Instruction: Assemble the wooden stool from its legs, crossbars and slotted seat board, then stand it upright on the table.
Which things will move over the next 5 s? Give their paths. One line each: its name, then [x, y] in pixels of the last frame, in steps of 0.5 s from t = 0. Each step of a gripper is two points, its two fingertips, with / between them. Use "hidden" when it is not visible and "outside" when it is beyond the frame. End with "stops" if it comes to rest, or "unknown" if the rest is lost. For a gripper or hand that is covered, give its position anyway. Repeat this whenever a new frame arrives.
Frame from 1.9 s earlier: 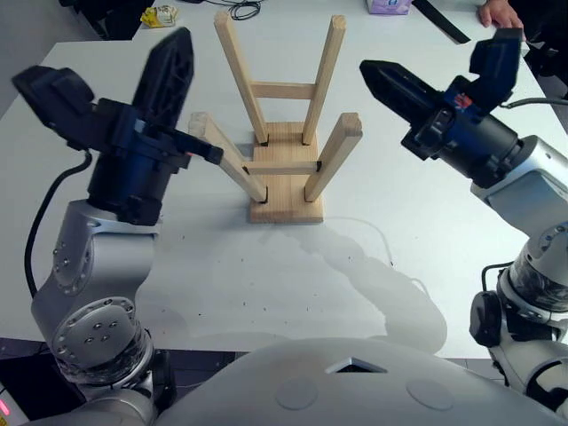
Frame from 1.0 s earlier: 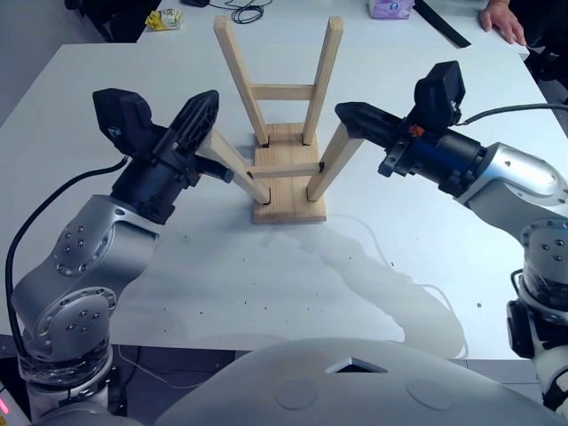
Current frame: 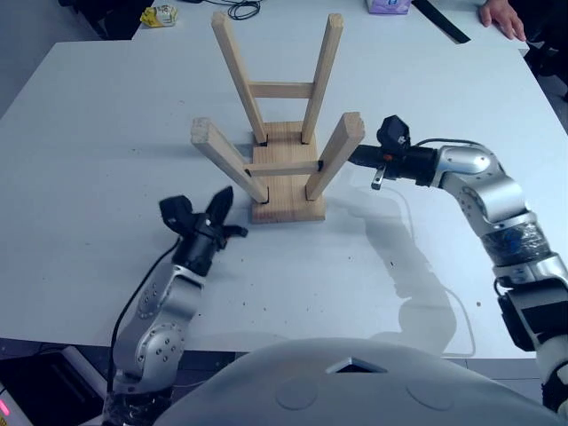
wooden stool: [284, 141] [282, 139] [279, 139] [277, 140] [274, 141] [269, 143] [263, 146] [258, 147] [256, 149] [267, 155] [297, 169]
left gripper: [230, 186]/[232, 190] [239, 195]/[241, 198] [244, 201]/[246, 205] [245, 204]/[246, 208] [245, 207]/[247, 211] [241, 197]/[242, 201] [236, 188]/[238, 192] [231, 181]/[233, 185] [228, 187]/[230, 190] [241, 195]/[242, 198] [258, 188]/[260, 192]
right gripper: [347, 154]/[348, 159] [364, 172]/[365, 175] [369, 182]/[370, 184] [359, 181]/[360, 184] [348, 180]/[349, 184] [324, 183]/[325, 187] [300, 185]/[301, 189] [300, 176]/[300, 181] [366, 127]/[367, 130] [334, 117]/[335, 121] [332, 184]/[333, 187]

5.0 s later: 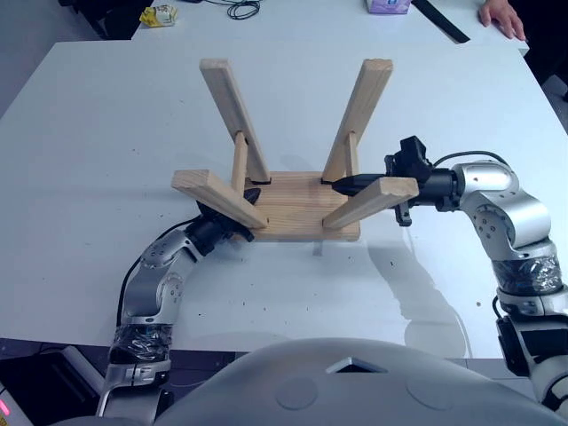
wooden stool: [297, 169] [308, 167] [308, 167] [308, 167] [308, 167] [309, 167] [310, 165] [309, 163] [312, 169] [315, 175] [314, 177]
left gripper: [258, 188]/[260, 192] [221, 180]/[223, 184] [204, 214]/[212, 218] [226, 208]/[229, 212] [232, 211]/[237, 220] [231, 213]/[239, 228] [243, 222]/[244, 225] [242, 222]/[243, 225] [239, 232]/[239, 236] [236, 242]/[236, 246] [233, 248]/[233, 253]
right gripper: [332, 184]/[333, 187] [367, 167]/[367, 170] [401, 196]/[401, 201] [390, 201]/[388, 206] [381, 205]/[373, 218] [386, 203]/[376, 221] [374, 213]/[373, 218] [373, 214]/[373, 217] [379, 226]/[379, 230] [386, 238]/[386, 242] [395, 240]/[396, 244]

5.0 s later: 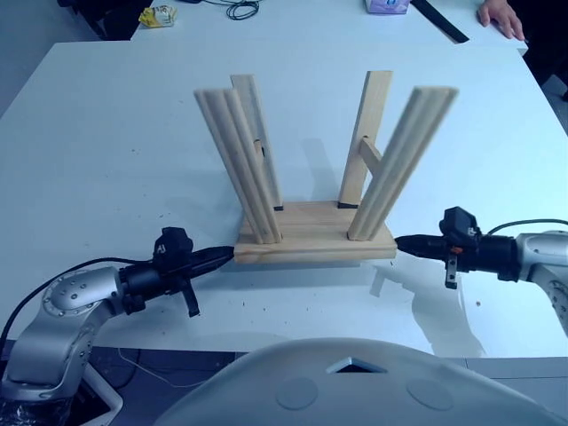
wooden stool: [314, 177] [313, 180] [314, 175] [313, 176] [313, 173] [311, 165] [309, 157] [306, 140] [299, 95] [289, 90] [325, 89]
left gripper: [233, 248]/[233, 253] [223, 221]/[225, 225] [229, 219]/[234, 227] [218, 219]/[225, 241] [241, 210]/[245, 234] [240, 210]/[243, 231] [239, 211]/[241, 229] [233, 200]/[235, 210] [211, 144]/[211, 130] [183, 113]/[174, 88] [146, 135]/[136, 114]
right gripper: [395, 240]/[396, 244] [399, 226]/[399, 232] [404, 210]/[399, 224] [393, 226]/[390, 250] [382, 219]/[377, 245] [384, 208]/[381, 230] [386, 196]/[384, 214] [389, 176]/[389, 185] [392, 126]/[390, 111] [374, 113]/[374, 81] [407, 112]/[413, 76]

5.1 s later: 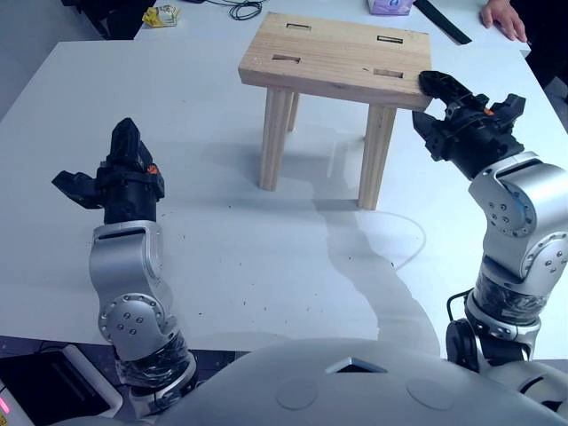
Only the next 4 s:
wooden stool: [332, 89] [316, 86] stops
left gripper: [138, 139]/[128, 119] [154, 122]/[130, 96] [149, 84]/[112, 107] [171, 32]/[132, 37] [160, 20]/[119, 25] outside outside outside outside
right gripper: [414, 112]/[421, 75] [408, 98]/[424, 57] [434, 42]/[482, 53] [455, 38]/[502, 42] [452, 43]/[499, 51] outside outside outside outside

